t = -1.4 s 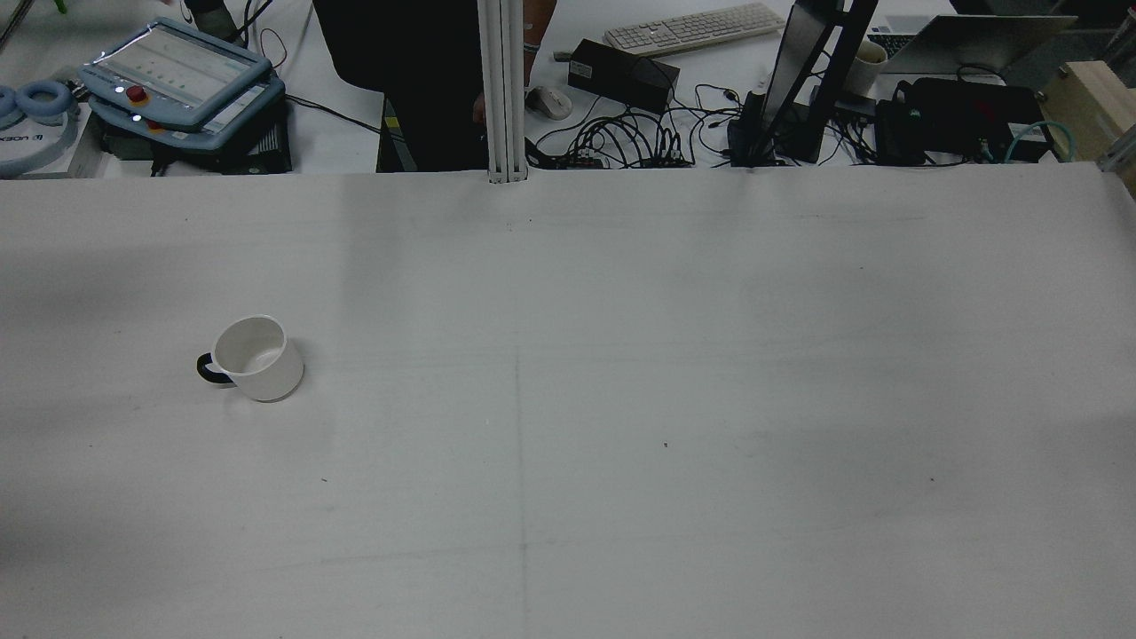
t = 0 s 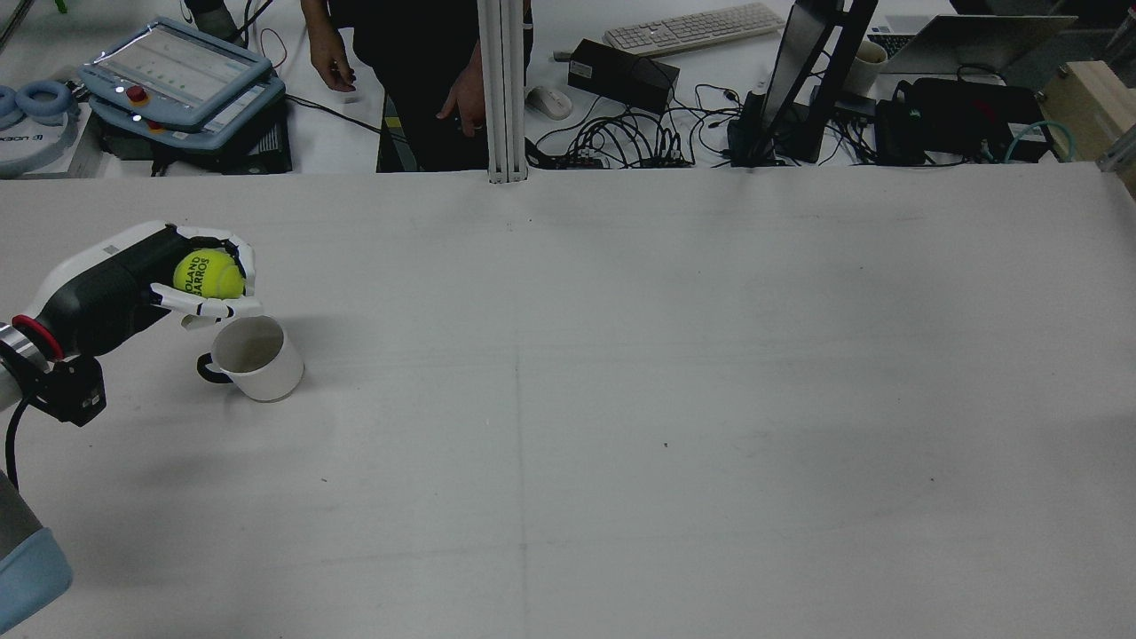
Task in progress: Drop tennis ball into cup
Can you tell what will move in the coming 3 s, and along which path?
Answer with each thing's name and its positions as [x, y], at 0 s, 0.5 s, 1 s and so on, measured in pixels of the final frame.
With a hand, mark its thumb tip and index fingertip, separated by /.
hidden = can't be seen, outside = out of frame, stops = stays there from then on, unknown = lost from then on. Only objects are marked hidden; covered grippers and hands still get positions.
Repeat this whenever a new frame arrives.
yellow tennis ball: [209, 279] [211, 275] [217, 276] [228, 293] [241, 318] [254, 342] [261, 355]
five-fingered robot hand: [259, 305]/[250, 291] [259, 300]/[254, 284] [259, 290]/[269, 261] [259, 286]/[277, 229] outside outside outside
human hand on the left: [351, 80]/[351, 91] [344, 83]/[344, 95] [348, 85]/[346, 96] [347, 90]/[345, 103] [345, 95]/[344, 107] stops

